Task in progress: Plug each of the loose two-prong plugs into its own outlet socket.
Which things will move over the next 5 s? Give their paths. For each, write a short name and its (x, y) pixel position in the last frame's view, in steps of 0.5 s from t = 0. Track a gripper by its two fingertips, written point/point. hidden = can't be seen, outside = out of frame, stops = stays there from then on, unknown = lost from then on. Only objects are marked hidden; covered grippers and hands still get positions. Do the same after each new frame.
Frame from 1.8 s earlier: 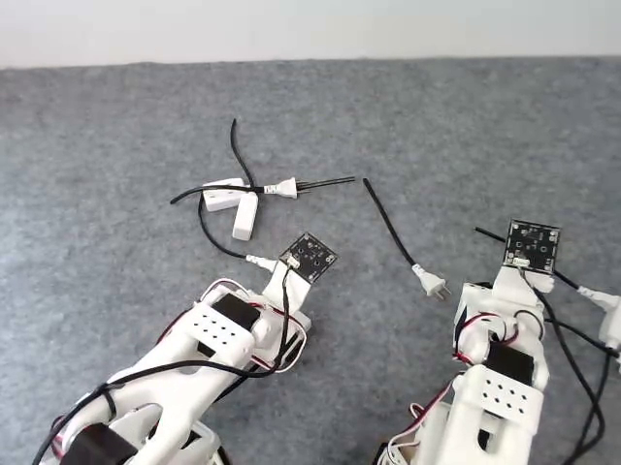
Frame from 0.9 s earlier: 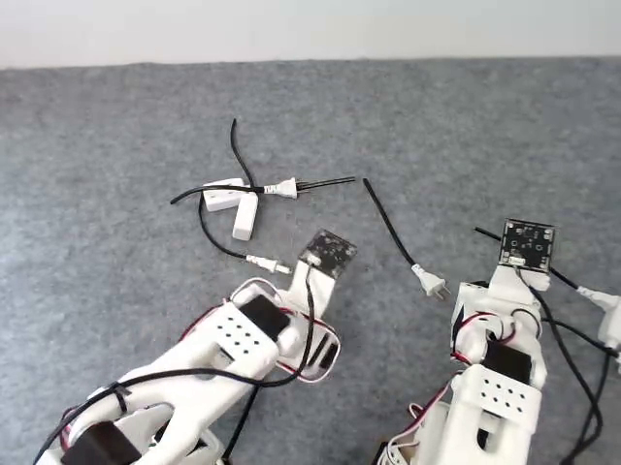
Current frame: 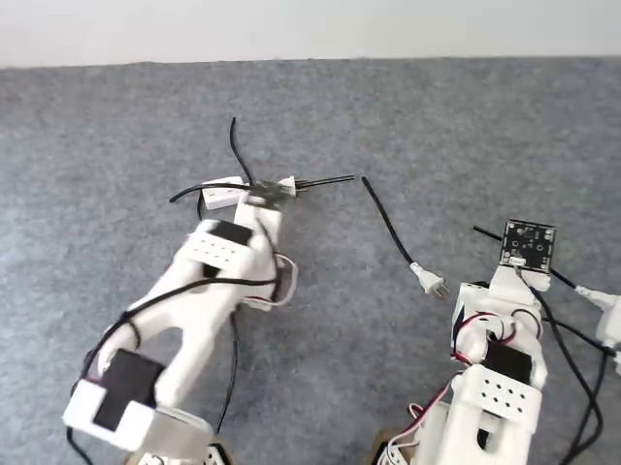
white outlet socket with black cord: hidden hidden hidden (161, 301) (161, 298) (160, 294) (161, 298) (161, 298) (160, 297) (172, 297) (183, 296)
left gripper: (257, 302)/(238, 297) (214, 301)/(193, 300) (221, 293)/(200, 289) (172, 277)/(146, 282) (154, 276)/(129, 284) (150, 279)/(128, 289) (146, 274)/(123, 284) (144, 289)/(121, 300) (146, 289)/(121, 302) (158, 298)/(131, 313) (170, 308)/(142, 323)
right gripper: (475, 301)/(492, 304) (472, 300)/(489, 303) (472, 299)/(488, 302) (468, 300)/(484, 302) (459, 301)/(476, 302) (450, 301)/(466, 301) (443, 300)/(460, 300) stops

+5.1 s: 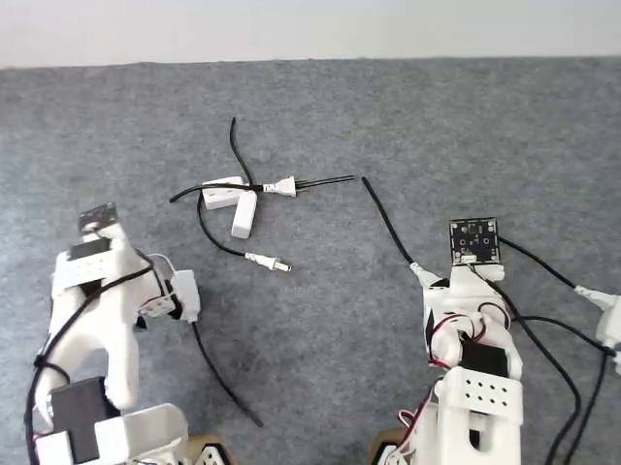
white outlet socket with black cord: (185, 295) (191, 294) (196, 292) (200, 291) (200, 291) (216, 290) (240, 288) (285, 287) (299, 288) (305, 289) (305, 289)
left gripper: (173, 310)/(144, 325) (181, 295)/(153, 307) (190, 281)/(163, 289) (195, 270)/(169, 275) (183, 271)/(158, 281) (203, 275)/(180, 283) (234, 281)/(213, 284) (277, 288)/(255, 286) (284, 287)/(261, 282) (285, 277)/(262, 269) (254, 291)/(231, 285)
right gripper: (443, 300)/(460, 300) (441, 300)/(457, 300) (438, 300)/(454, 299) (436, 300)/(452, 298) (436, 300)/(452, 298) (436, 300)/(452, 298) (436, 300)/(452, 298) (436, 300)/(452, 298) (436, 300)/(452, 298) (454, 303)/(471, 304) (463, 296)/(482, 299)

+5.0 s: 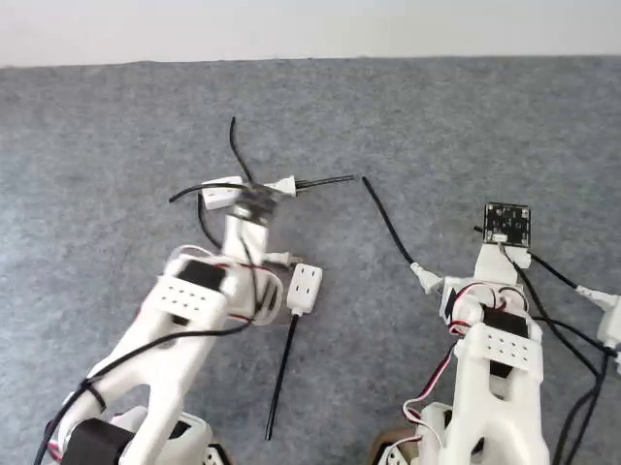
white two-prong plug with black cord: (428, 280) (428, 280) (428, 280) (427, 280) (422, 281) (419, 284) (397, 274) (346, 267) (309, 282) (301, 287) (304, 276)
left gripper: (254, 291)/(231, 285) (233, 277)/(211, 273) (233, 276)/(211, 273) (233, 276)/(211, 272) (233, 276)/(211, 272) (233, 276)/(211, 272) (233, 275)/(211, 271) (247, 280)/(224, 276) (257, 284)/(234, 278) (263, 291)/(242, 280) (255, 281)/(234, 273)
right gripper: (463, 296)/(482, 299) (416, 275)/(441, 272) (414, 277)/(441, 270) (412, 280)/(439, 270) (408, 283)/(432, 271) (408, 281)/(426, 274) (387, 274)/(404, 268) (337, 269)/(355, 263) (301, 287)/(316, 276) (294, 290)/(309, 280) (297, 276)/(312, 273)

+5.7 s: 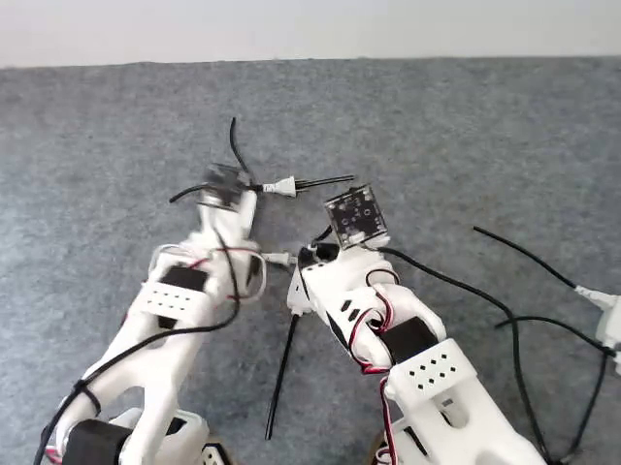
white two-prong plug with black cord: (308, 261) (311, 259) (309, 255) (309, 253) (317, 253) (312, 256) (316, 255) (317, 260) (308, 277) stops
left gripper: (245, 268)/(222, 264) (235, 218)/(217, 219) (232, 213)/(215, 214) stops
right gripper: (301, 257)/(316, 262) (304, 255)/(320, 259) (301, 251)/(318, 255) (301, 249)/(318, 253) (309, 250)/(326, 253) (305, 252)/(321, 256) (308, 251)/(324, 255) (309, 257)/(325, 261) (300, 273)/(316, 277) stops

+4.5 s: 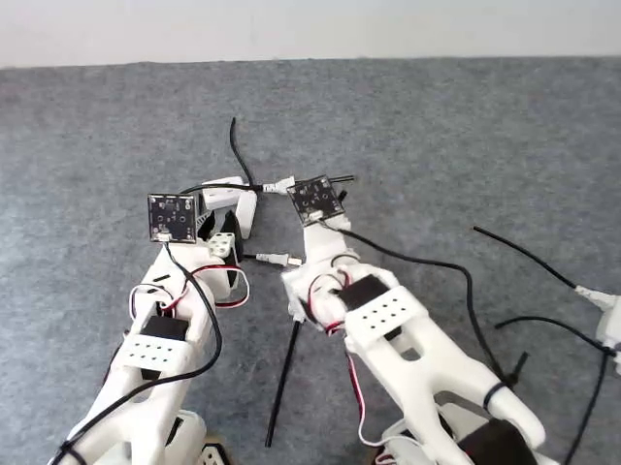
white two-prong plug with black cord: (307, 281) (306, 277) (307, 273) (312, 269) (317, 263) (374, 254) (482, 242) hidden hidden hidden hidden
left gripper: (230, 210)/(213, 210) (230, 210)/(213, 210) (230, 210)/(213, 210) (230, 210)/(213, 210) (229, 210)/(212, 210) (223, 208)/(206, 209) (223, 208)/(206, 209) (223, 208)/(205, 209) (221, 209)/(203, 210) (218, 215)/(200, 216) (215, 222)/(196, 223)
right gripper: (299, 277)/(315, 280) (298, 274)/(315, 277) (299, 271)/(316, 273) (304, 267)/(321, 269) (309, 261)/(326, 264) (366, 250)/(382, 257) (476, 236)/(489, 248) outside outside outside (548, 312)/(566, 323)

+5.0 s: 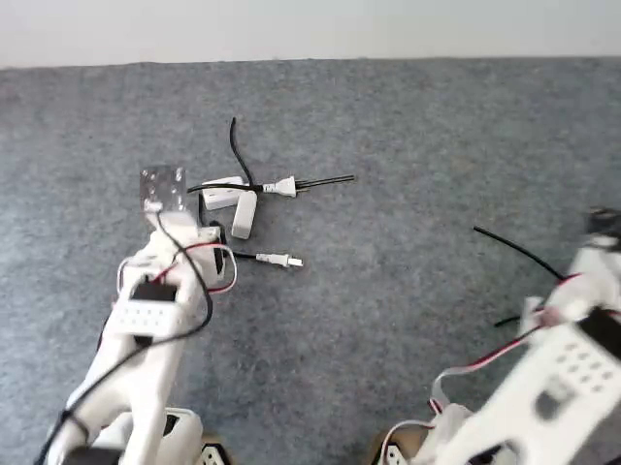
white outlet socket with black cord: (244, 214) (244, 214) (250, 215) (259, 218) (264, 226) (264, 226) (263, 226) (274, 236) (274, 245) (275, 260) (300, 280)
white two-prong plug with black cord: (278, 259) (278, 259) (278, 259) (278, 259) (278, 259) (278, 259) (278, 259) (278, 265) (276, 280) stops
white two-prong plug with black cord: (282, 187) (282, 187) (282, 187) (282, 187) (282, 187) (282, 189) (282, 189) (285, 198) (286, 200) (281, 192) hidden
left gripper: (215, 222)/(196, 223) (218, 217)/(196, 219) (233, 211)/(211, 212) (260, 205)/(238, 203) (284, 206)/(262, 203) (267, 204)/(241, 206) (274, 214)/(245, 219) (287, 228)/(261, 232) (287, 235)/(261, 238) (289, 258)/(264, 252) (314, 282)/(289, 269)
right gripper: (548, 312)/(566, 323) (481, 321)/(501, 324) (447, 326)/(468, 323) (437, 327)/(459, 321) stops

